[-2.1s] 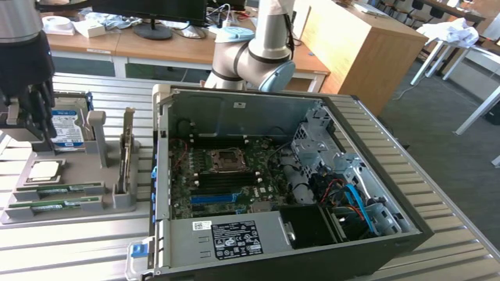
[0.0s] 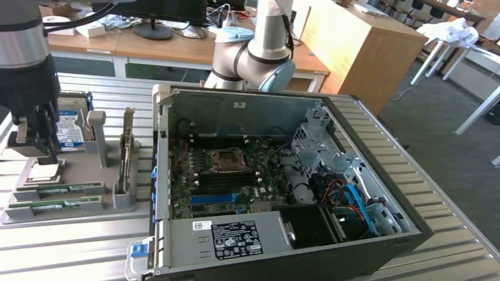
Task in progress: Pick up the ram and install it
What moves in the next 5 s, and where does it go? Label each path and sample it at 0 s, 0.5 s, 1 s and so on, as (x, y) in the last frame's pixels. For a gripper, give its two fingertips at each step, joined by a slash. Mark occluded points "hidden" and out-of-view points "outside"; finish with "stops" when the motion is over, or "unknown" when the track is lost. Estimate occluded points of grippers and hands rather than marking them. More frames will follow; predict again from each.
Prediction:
gripper: (54, 152)/(51, 164) (55, 155)/(52, 166) (56, 157)/(53, 169) (57, 160)/(54, 172) (58, 163)/(55, 174) (59, 165)/(56, 176) (60, 167)/(57, 178) (60, 168)/(57, 180) (60, 168)/(57, 180) (59, 171)/(56, 183) (58, 175)/(55, 187)

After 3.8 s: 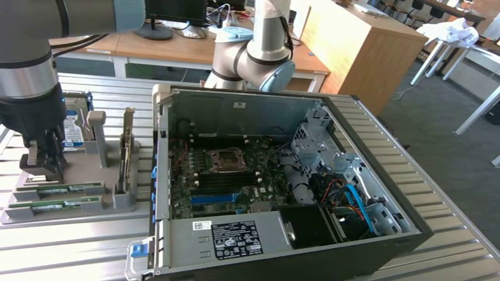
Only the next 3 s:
gripper: (60, 168)/(57, 180) (60, 170)/(57, 181) (58, 173)/(55, 185) (57, 176)/(54, 189) stops

